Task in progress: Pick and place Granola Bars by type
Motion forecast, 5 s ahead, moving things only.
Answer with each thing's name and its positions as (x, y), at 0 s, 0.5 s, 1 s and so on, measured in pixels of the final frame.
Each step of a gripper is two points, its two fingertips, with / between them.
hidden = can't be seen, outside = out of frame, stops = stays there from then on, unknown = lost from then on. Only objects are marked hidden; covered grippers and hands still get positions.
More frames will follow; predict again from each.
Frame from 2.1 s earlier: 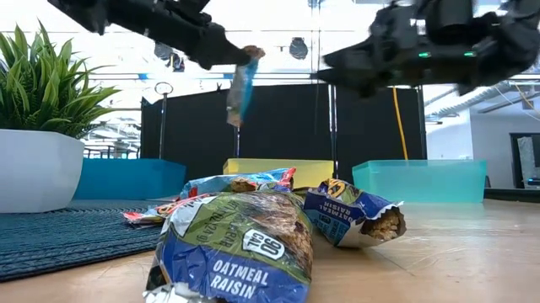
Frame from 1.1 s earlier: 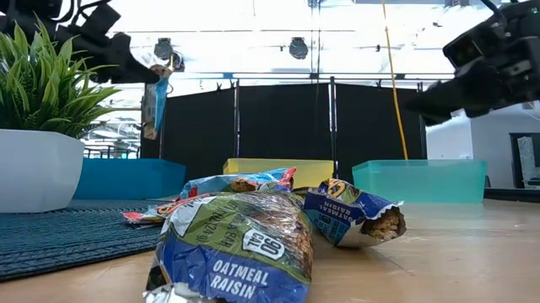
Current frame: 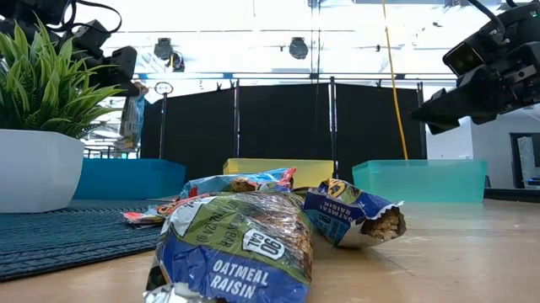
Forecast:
light blue and red granola bar: (258, 182) (258, 182) (258, 182) (258, 182) (258, 182) (258, 182) (258, 182) (259, 157) (260, 116) (268, 92) (273, 97)
robot's left gripper: (139, 92)/(141, 92) (129, 93)/(140, 89) (150, 98)/(159, 90) (161, 87)/(159, 76) (192, 96)/(184, 87) (261, 148)/(247, 156) (265, 181)/(253, 193) (261, 184)/(249, 194) (265, 158)/(264, 158) (273, 54)/(273, 55) (282, 91)/(282, 91)
robot's right gripper: (427, 118)/(416, 123) (427, 118)/(416, 123) (427, 118)/(416, 123) (427, 118)/(416, 123) (421, 102)/(410, 108) (423, 113)/(412, 119) (423, 116)/(412, 121) (423, 116)/(412, 121) (423, 117)/(412, 122) (423, 121)/(412, 126) (424, 122)/(413, 127)

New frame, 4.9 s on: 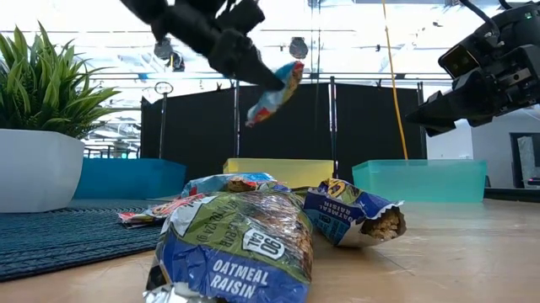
light blue and red granola bar: (276, 94) (266, 103) (263, 105) (263, 108) (256, 104) (262, 147) (267, 152) hidden hidden hidden hidden
robot's left gripper: (283, 88)/(283, 88) (269, 95)/(269, 95) (268, 97)/(268, 97) (269, 99)/(269, 99) (264, 100)/(264, 100) (268, 143)/(268, 143) (267, 149)/(270, 148) (249, 130)/(251, 123) (223, 76)/(210, 71) (192, 173)/(173, 183) (214, 169)/(202, 185)
robot's right gripper: (424, 122)/(413, 126) (422, 129)/(413, 133) (420, 116)/(414, 118) (418, 105)/(414, 108) stops

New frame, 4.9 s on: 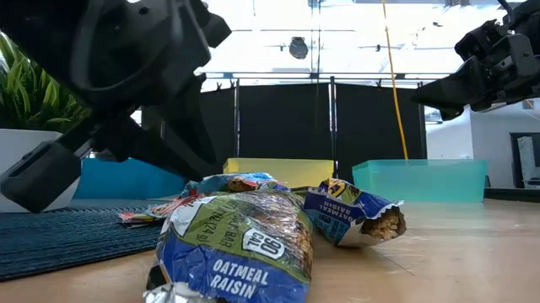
light blue and red granola bar: (231, 187) (238, 186) (240, 186) (246, 132) (241, 116) (236, 100) (254, 89) (285, 87) (244, 85) (203, 84) (190, 75)
robot's left gripper: (216, 161)/(204, 177) (236, 164)/(216, 193) (234, 176)/(215, 202) (234, 134)/(231, 137) outside (210, 37)/(211, 38) (254, 100)/(254, 100) (295, 84)/(295, 84) (244, 87)/(244, 86) (185, 88)/(185, 87) (190, 76)/(190, 76)

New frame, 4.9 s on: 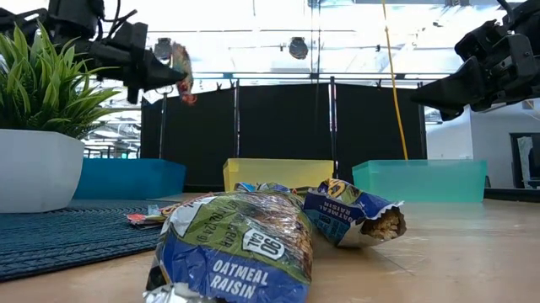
light blue and red granola bar: (183, 74) (215, 81) (243, 91) (252, 118) (261, 144) (268, 166) hidden hidden hidden hidden hidden
robot's left gripper: (185, 80)/(186, 80) (206, 90)/(206, 90) (248, 102)/(248, 102) (257, 147)/(258, 147) (249, 170)/(250, 170) (250, 169)/(253, 167) (257, 118)/(260, 112) (213, 87)/(211, 74) (206, 173)/(207, 167) (207, 194)/(208, 191) (205, 203)/(206, 199)

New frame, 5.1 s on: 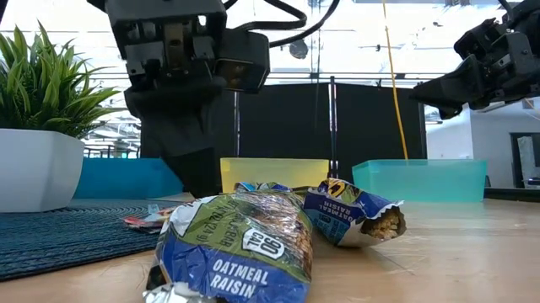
bent blue and red granola bar: (178, 215) (186, 209) (211, 167) (255, 60) (272, 64) (277, 66) (227, 70) (184, 87) (190, 96) (226, 102) (261, 127)
robot's left gripper: (210, 201)/(211, 197) (205, 214)/(210, 211) (233, 186)/(233, 186) (256, 63)/(256, 63) (261, 61)/(261, 61) (283, 64)/(283, 64) (231, 60)/(231, 60) (188, 76)/(188, 76) (182, 94)/(182, 94) (230, 88)/(230, 88) (266, 127)/(267, 127)

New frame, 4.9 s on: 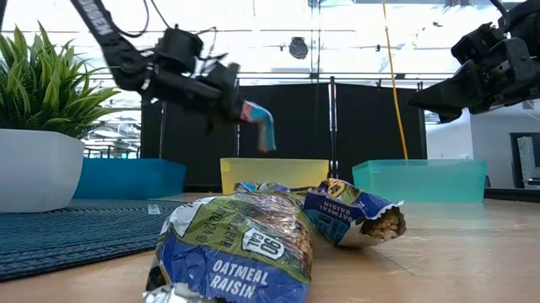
bent blue and red granola bar: (261, 122) (263, 147) hidden hidden hidden hidden hidden hidden hidden hidden hidden
robot's left gripper: (261, 118)/(261, 118) (263, 143)/(264, 143) (263, 143)/(270, 138) (270, 81)/(273, 72) (236, 81)/(235, 75) (172, 88)/(169, 81) (146, 114)/(141, 109) (141, 108)/(135, 102) (145, 106)/(141, 100) stops
robot's right gripper: (415, 107)/(411, 110) (415, 107)/(411, 110) (415, 107)/(411, 110) (415, 107)/(411, 110) (415, 107)/(411, 110) (415, 107)/(411, 110) (414, 103)/(410, 107) (413, 98)/(410, 104) (412, 97)/(409, 103) (417, 54)/(410, 62) (353, 69)/(341, 72)

